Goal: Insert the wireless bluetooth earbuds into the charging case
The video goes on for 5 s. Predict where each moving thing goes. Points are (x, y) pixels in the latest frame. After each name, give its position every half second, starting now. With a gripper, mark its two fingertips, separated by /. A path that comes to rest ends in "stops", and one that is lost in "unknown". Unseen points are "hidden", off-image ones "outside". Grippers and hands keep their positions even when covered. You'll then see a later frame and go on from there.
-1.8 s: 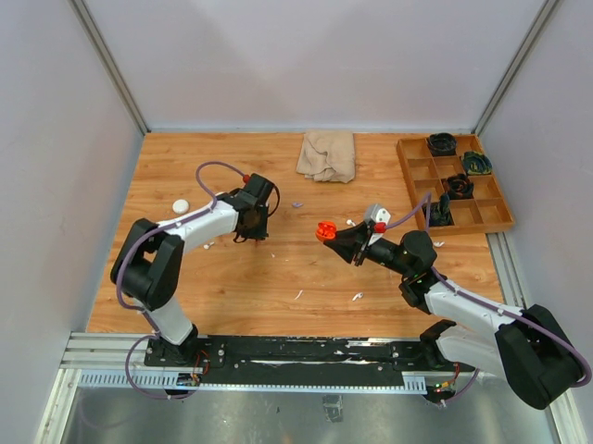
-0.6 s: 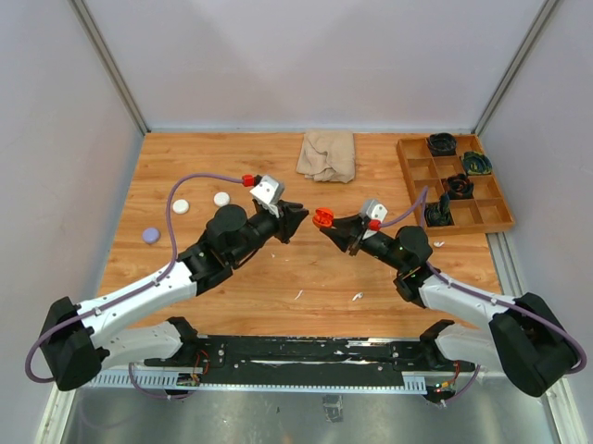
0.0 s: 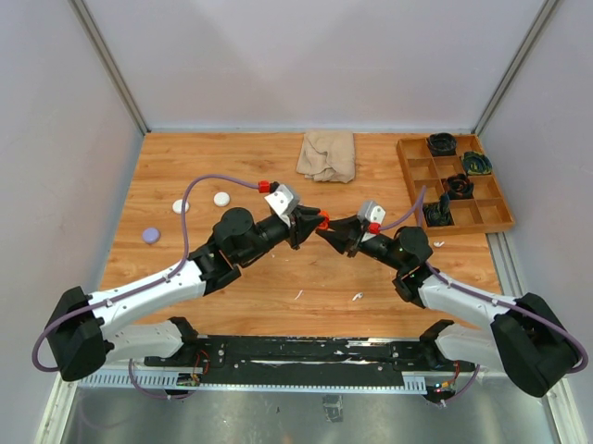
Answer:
orange charging case: (322, 220) (321, 220) (321, 220) (319, 220) (316, 221) (311, 223) (306, 224) (304, 233) (311, 247) (316, 270) (314, 289)
robot's left gripper: (321, 212)/(324, 216) (321, 215)/(325, 220) (322, 217)/(326, 221) (318, 217)/(326, 227) (307, 211)/(322, 230) (290, 211)/(305, 226) (301, 220)/(309, 229) (306, 223)/(310, 233) (282, 209)/(297, 220) (215, 203)/(249, 204) (190, 212)/(224, 207)
robot's right gripper: (317, 229)/(320, 222) (317, 230)/(320, 223) (316, 230)/(319, 224) (316, 231)/(320, 224) (316, 231)/(319, 224) (310, 232)/(312, 225) (304, 235)/(306, 228) (304, 242)/(305, 234) (310, 249)/(312, 243) (320, 275)/(323, 272) (314, 299)/(318, 297)

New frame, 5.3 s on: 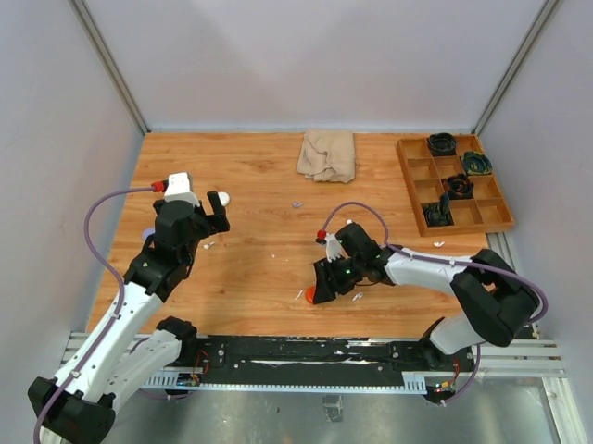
white charging case: hidden hidden hidden hidden hidden (181, 206) (183, 206) (197, 208) (222, 200) hidden (283, 216)
robot's left gripper: (188, 213)/(222, 207) (186, 214)/(220, 206) (181, 221)/(212, 210) (174, 218)/(197, 198) (179, 210)/(193, 189) (177, 214)/(186, 198) (177, 212)/(184, 199) (181, 217)/(191, 205) (216, 210)/(230, 201) (254, 211)/(270, 209) (276, 212)/(291, 219)
robot's right gripper: (315, 301)/(325, 295) (327, 284)/(349, 268) (343, 259)/(371, 240) (350, 257)/(379, 241) (351, 255)/(381, 240) (351, 256)/(381, 241) (351, 257)/(381, 241) (349, 258)/(379, 241) (345, 260)/(373, 242) (334, 249)/(362, 229) (327, 230)/(353, 209)

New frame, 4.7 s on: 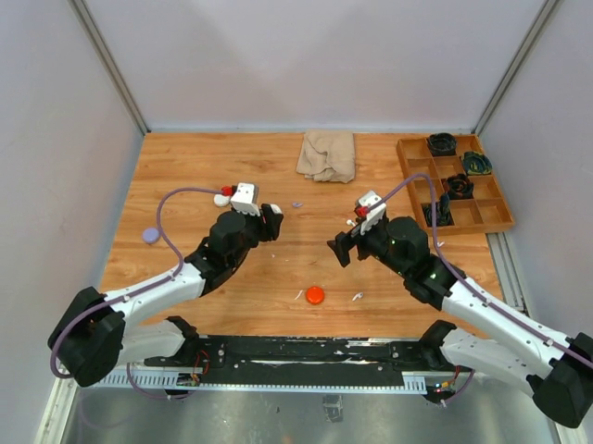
white charging case: (274, 211) (292, 220) (304, 228) (310, 234) (313, 236) (320, 239) (318, 243) (317, 246) (317, 248) (316, 242) (315, 238)
robot's left gripper: (265, 211)/(282, 214) (286, 214)/(300, 227) (304, 222)/(314, 240) (307, 225)/(317, 244) (307, 222)/(320, 248) (306, 225)/(316, 252) (315, 238)/(317, 259) (317, 243)/(317, 256) (317, 249)/(317, 256) (315, 242)/(316, 249) (313, 237)/(314, 244)
robot's right gripper: (329, 240)/(356, 219) (323, 225)/(346, 206) (310, 228)/(327, 215) (306, 234)/(314, 228) (310, 236)/(313, 233) (320, 239)/(323, 233) (321, 243)/(323, 236) (318, 250)/(318, 242) (318, 252)/(318, 245) (320, 250)/(323, 224) (315, 244)/(320, 214)

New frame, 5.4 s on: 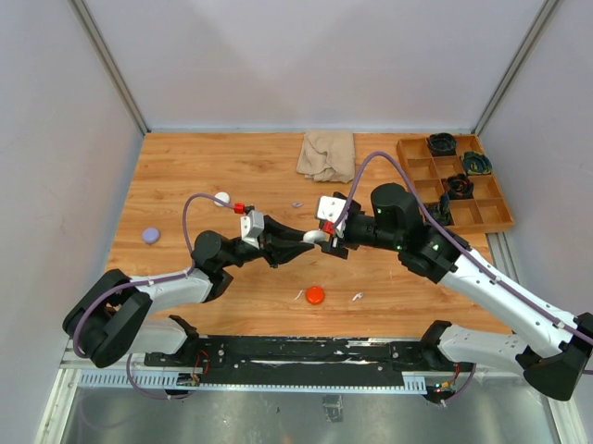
white charging case: (314, 238) (313, 240) (304, 241) (292, 239) (283, 237) (283, 239) (284, 241) (284, 241) (283, 240) (281, 237) (283, 234)
white earbud: (358, 296) (358, 296) (358, 296) (358, 296) hidden hidden (354, 299) (352, 300) (350, 295) (344, 278) (330, 244)
robot's left gripper: (313, 238)/(314, 246) (311, 243)/(312, 250) (303, 245)/(305, 252) (288, 241)/(292, 248) (279, 240)/(283, 246) (280, 243)/(284, 249) (280, 243)/(284, 250) (280, 244)/(284, 250) (280, 244)/(284, 250) (278, 241)/(282, 247) (280, 238)/(284, 245)
robot's right gripper: (315, 239)/(322, 211) (319, 233)/(328, 205) (326, 238)/(340, 213) (345, 274)/(365, 263) (355, 297)/(370, 293) (353, 295)/(366, 294) (349, 296)/(357, 295) (350, 296)/(356, 295) (351, 296)/(355, 295) (342, 270)/(346, 269) (327, 230)/(330, 228)

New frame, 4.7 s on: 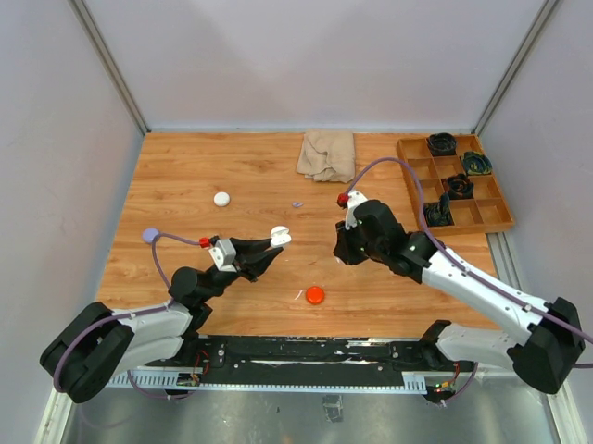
white earbud: (338, 260) (323, 230) (312, 229) (305, 233) (298, 238) (295, 239) (293, 239) (291, 240) (287, 241) (280, 241) (277, 239)
robot's left gripper: (278, 240)/(282, 246) (283, 236)/(287, 243) (286, 240)/(289, 248) (289, 244)/(292, 251) (289, 245)/(291, 252) (288, 245)/(291, 253) (287, 243)/(289, 251) (285, 242)/(288, 249) (284, 244)/(287, 251) (274, 241)/(278, 249) (272, 239)/(276, 246)
robot's right gripper: (335, 251)/(339, 249) (321, 223)/(324, 220) (310, 230)/(312, 226) (297, 235)/(298, 231) (295, 240)/(297, 235) (293, 238)/(295, 234) (291, 239)/(292, 235) (291, 243)/(293, 235) (298, 247)/(307, 228) (330, 233)/(349, 220) (381, 230)/(403, 229)

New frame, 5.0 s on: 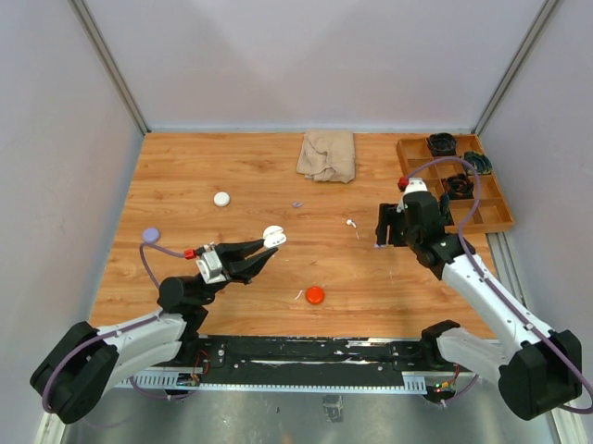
white earbud: hidden hidden (437, 244) (426, 249) (412, 254) (402, 258) (400, 258) (400, 258) (399, 262) (396, 267) (396, 265)
robot's right gripper: (378, 230)/(401, 229) (426, 233)/(444, 241) (440, 241)/(447, 246) (437, 239)/(440, 242) (426, 241)/(429, 244) (399, 257)/(404, 261) (397, 243)/(409, 248) (391, 247)/(404, 251) (390, 253)/(403, 257) (383, 268)/(396, 271) (393, 258)/(404, 260)

